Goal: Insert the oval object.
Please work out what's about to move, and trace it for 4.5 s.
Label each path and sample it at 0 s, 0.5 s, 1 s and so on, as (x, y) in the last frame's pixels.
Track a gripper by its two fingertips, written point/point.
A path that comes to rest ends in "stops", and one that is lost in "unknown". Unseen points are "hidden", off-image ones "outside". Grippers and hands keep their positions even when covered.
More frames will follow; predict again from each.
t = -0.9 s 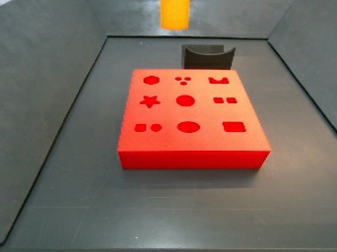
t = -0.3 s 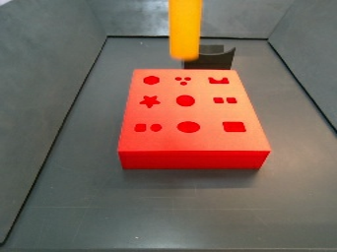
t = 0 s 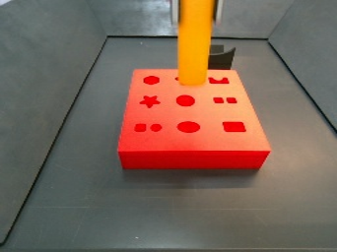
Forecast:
orange oval peg: (195, 40) (205, 80) (212, 96) (206, 93) (200, 92) (196, 93) (190, 100) (195, 101) (183, 104) (184, 117)
gripper: (211, 22)/(176, 24) (220, 70)/(190, 70) (226, 89)/(200, 88) (223, 82)/(196, 84) (212, 80)/(185, 82) (209, 82)/(182, 83) (200, 90)/(174, 90) (208, 90)/(182, 91) (193, 97)/(167, 98) (195, 112)/(171, 112)

